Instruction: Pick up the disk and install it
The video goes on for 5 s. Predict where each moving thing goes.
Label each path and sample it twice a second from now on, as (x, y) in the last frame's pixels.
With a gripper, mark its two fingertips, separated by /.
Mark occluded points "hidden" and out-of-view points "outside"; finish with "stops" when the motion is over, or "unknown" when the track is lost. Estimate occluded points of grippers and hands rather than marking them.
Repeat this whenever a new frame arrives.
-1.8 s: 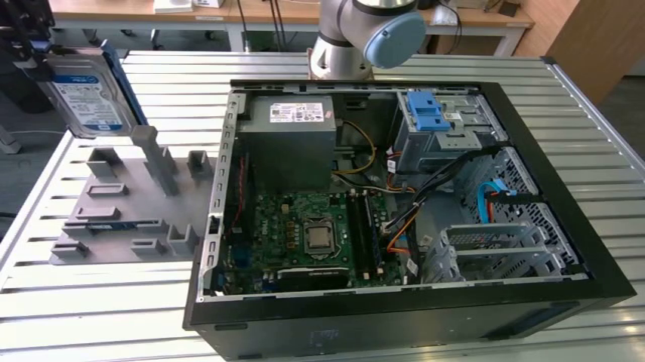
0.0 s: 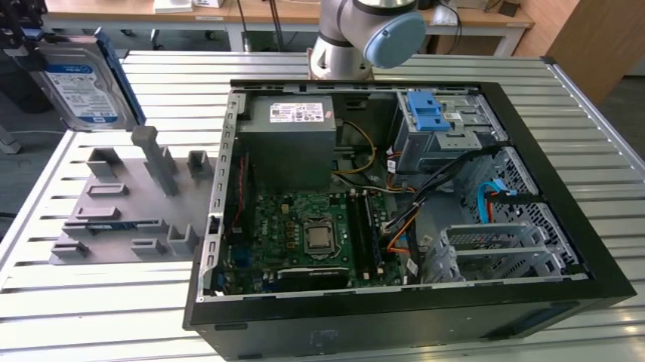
hard disk in blue caddy: (82, 82) (78, 77) (74, 71) (71, 65) (68, 60) (63, 53) (58, 44) (52, 34) (49, 28) (46, 21) (42, 15)
gripper: (49, 58)/(39, 70) (44, 51)/(35, 63) (40, 44)/(30, 56) (36, 38)/(25, 50) (32, 32)/(21, 44) (27, 24)/(16, 36) (19, 12)/(7, 24) outside outside outside outside

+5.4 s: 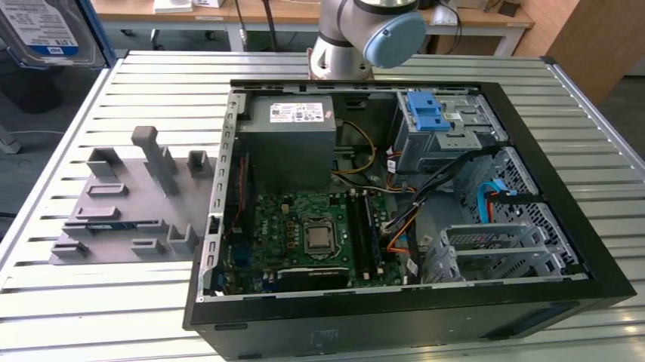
hard disk in blue caddy: (39, 10) (40, 10) (43, 10) (47, 10) (51, 10) (55, 10) (58, 10) (62, 10) (66, 10) (70, 10) (73, 10)

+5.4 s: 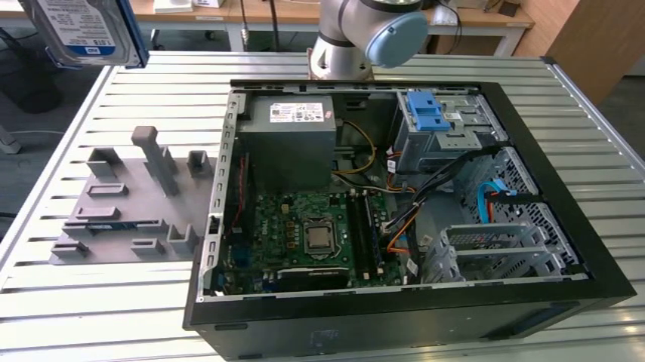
hard disk in blue caddy: (77, 10) (81, 10) (85, 10) (89, 10) (94, 10) (98, 10) (103, 10) (107, 10) (111, 10) (116, 10) (120, 10)

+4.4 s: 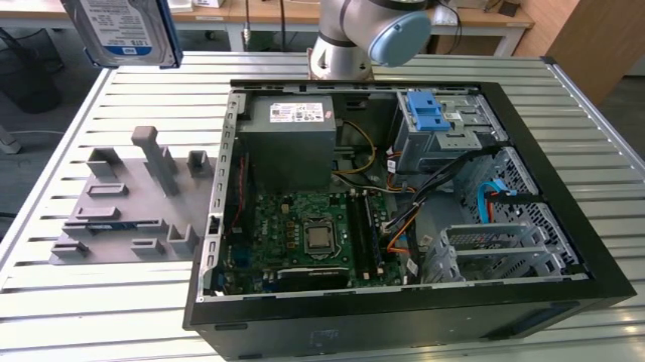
hard disk in blue caddy: (115, 10) (119, 10) (124, 10) (128, 10) (132, 10) (136, 10) (140, 10) (144, 10) (148, 10) (152, 10) (156, 10)

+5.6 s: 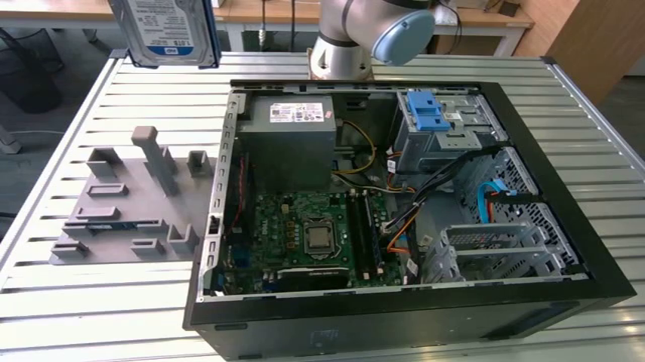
hard disk in blue caddy: (160, 10) (164, 10) (168, 10) (172, 10) (176, 10) (181, 10) (186, 10) stops

